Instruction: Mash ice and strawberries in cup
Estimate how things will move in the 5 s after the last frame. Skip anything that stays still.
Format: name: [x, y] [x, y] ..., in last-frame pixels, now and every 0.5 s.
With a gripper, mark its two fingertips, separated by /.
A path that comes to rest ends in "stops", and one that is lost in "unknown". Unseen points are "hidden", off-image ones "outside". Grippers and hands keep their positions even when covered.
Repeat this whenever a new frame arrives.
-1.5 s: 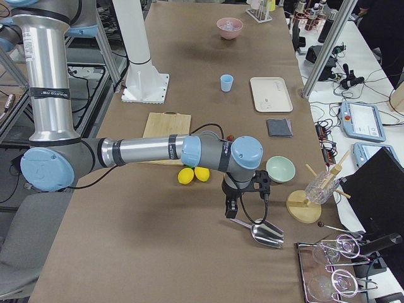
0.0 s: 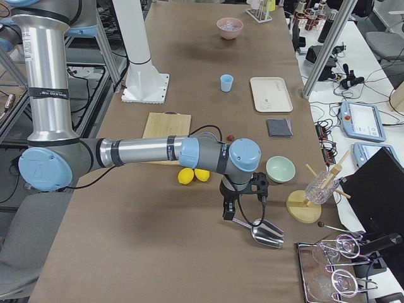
robot's left gripper: outside outside outside outside outside outside outside outside/[232, 5] [230, 8]/[231, 12] [229, 13]/[229, 18] [229, 16]/[229, 22]
robot's right gripper: [226, 192]/[226, 216] [226, 192]/[226, 215] [226, 192]/[226, 215] [227, 190]/[227, 213] [230, 178]/[231, 200] [233, 170]/[235, 192] [233, 172]/[234, 194] [233, 172]/[235, 194] [232, 172]/[234, 194] stops

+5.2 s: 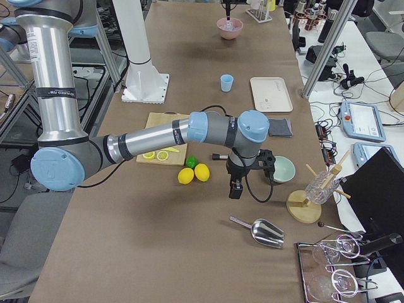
clear ice cube: [229, 25] [229, 25] [229, 25] [229, 25] [229, 25] [229, 25] [229, 25] [232, 23] [239, 17] [245, 11] [239, 34]
robot's left gripper: [229, 17]/[229, 23] [229, 19]/[229, 25] [230, 21]/[229, 26] [230, 23]/[229, 26] [230, 23]/[229, 26] [230, 23]/[230, 26] [230, 25]/[230, 26] [231, 23]/[231, 24] [236, 13]/[236, 14] [246, 14]/[246, 15] [243, 39]/[243, 40]

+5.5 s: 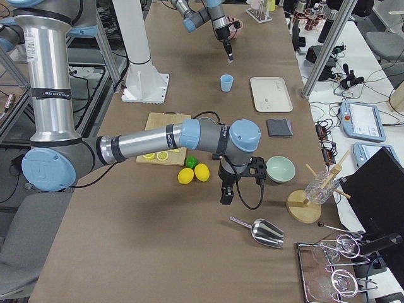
clear ice cube: [230, 61] [229, 69] hidden hidden hidden hidden hidden hidden hidden hidden hidden
robot's left gripper: [232, 61]/[232, 62] [230, 69]/[230, 70] [230, 74]/[230, 75] [230, 74]/[231, 76] [232, 67]/[234, 71] [236, 43]/[240, 49] [235, 26]/[238, 33] [236, 13]/[237, 19] [235, 4]/[241, 8] [235, 6]/[244, 9] [234, 12]/[244, 15]
robot's right gripper: [223, 179]/[224, 201] [222, 181]/[222, 203] [221, 181]/[221, 204] [222, 181]/[222, 203] [223, 179]/[224, 202] [225, 177]/[226, 198] [226, 172]/[228, 194] [227, 168]/[229, 189] [227, 168]/[229, 189] stops

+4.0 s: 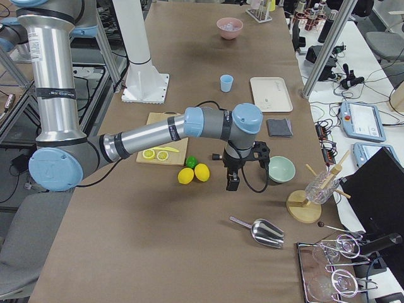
clear ice cube: [231, 26] [231, 26] [231, 26] [231, 26] [231, 26] [231, 26] [232, 25] [233, 25] [236, 33] [239, 40] [239, 49]
robot's left gripper: [235, 4]/[241, 8] [235, 6]/[244, 9] [234, 12]/[244, 15] [230, 18]/[239, 21] [229, 22]/[238, 24] [228, 25]/[237, 27] [231, 27]/[235, 28] [233, 24]/[236, 25] [240, 15]/[243, 15] [248, 29]/[250, 30] [237, 53]/[238, 54]

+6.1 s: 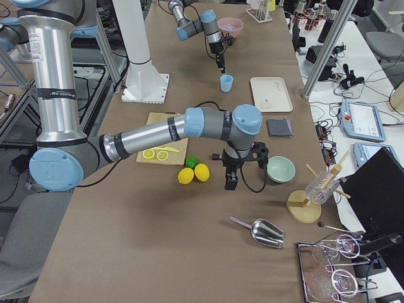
robot's left gripper: [225, 74]/[224, 75] [227, 76]/[227, 78] [229, 78]/[228, 79] [229, 73]/[227, 78] [235, 53]/[235, 58] [235, 28]/[235, 34] [231, 13]/[228, 19] [232, 17]/[228, 23] [232, 20]/[230, 25] [232, 22]/[229, 27] [231, 25]/[229, 30]

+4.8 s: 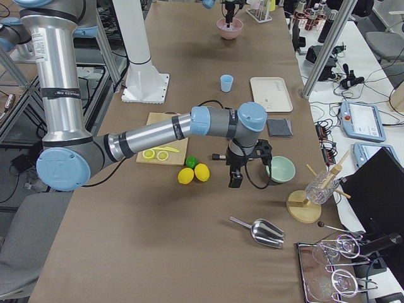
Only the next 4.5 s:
clear ice cube: [229, 27] [229, 27] [230, 26] [231, 22] [233, 18] [235, 24] [237, 32] [235, 43] [227, 60] [222, 70]
robot's left gripper: [231, 25]/[229, 30] [231, 26]/[228, 31] [231, 26]/[228, 31] [230, 28]/[228, 30] [233, 22]/[231, 24] [243, 13]/[242, 15] [245, 21]/[244, 22] [234, 50]/[233, 51] [225, 68]/[224, 69] [224, 72]/[224, 73]

